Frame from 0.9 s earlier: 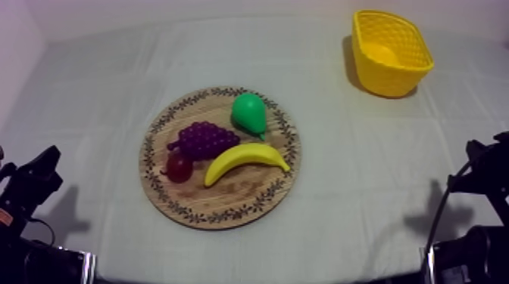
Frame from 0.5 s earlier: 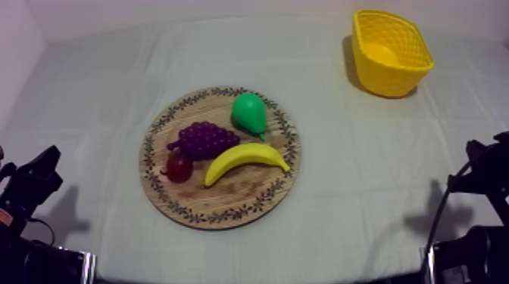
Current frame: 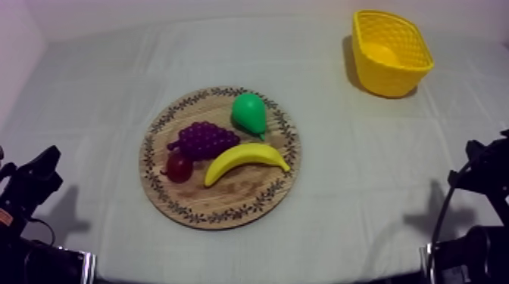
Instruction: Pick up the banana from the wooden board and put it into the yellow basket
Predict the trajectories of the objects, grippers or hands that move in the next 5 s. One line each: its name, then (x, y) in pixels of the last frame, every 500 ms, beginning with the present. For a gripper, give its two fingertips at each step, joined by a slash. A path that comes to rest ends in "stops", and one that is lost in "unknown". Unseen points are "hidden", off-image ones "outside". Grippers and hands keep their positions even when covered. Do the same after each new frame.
yellow banana: (245, 159) (245, 159) (245, 159) (245, 159) (245, 159) (245, 159) (245, 159) (245, 159) (243, 162) (254, 114) (274, 52)
robot's right gripper: (471, 145)/(471, 145) (471, 135)/(471, 135) (457, 70)/(457, 70) (349, 94)/(349, 93) (287, 146)/(287, 141) (281, 170)/(283, 112) (268, 189)/(267, 139) (252, 175)/(255, 134) (255, 171)/(255, 141) (260, 148)/(261, 128) (297, 46)/(305, 30)

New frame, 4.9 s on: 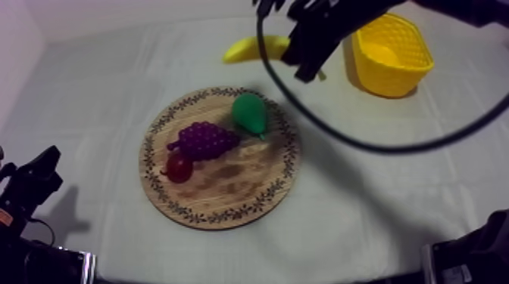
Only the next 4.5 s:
yellow banana: (274, 52) hidden (390, 22) (392, 44) (390, 55) (387, 59) stops
robot's right gripper: (286, 63)/(292, 45) (352, 1)/outside (399, 22)/(410, 15) (398, 51)/(409, 46) (390, 45)/(406, 38) (406, 39)/(410, 38) (436, 51)/(437, 51) (452, 113)/(452, 113) (453, 151)/(453, 151) (468, 148)/(468, 148)

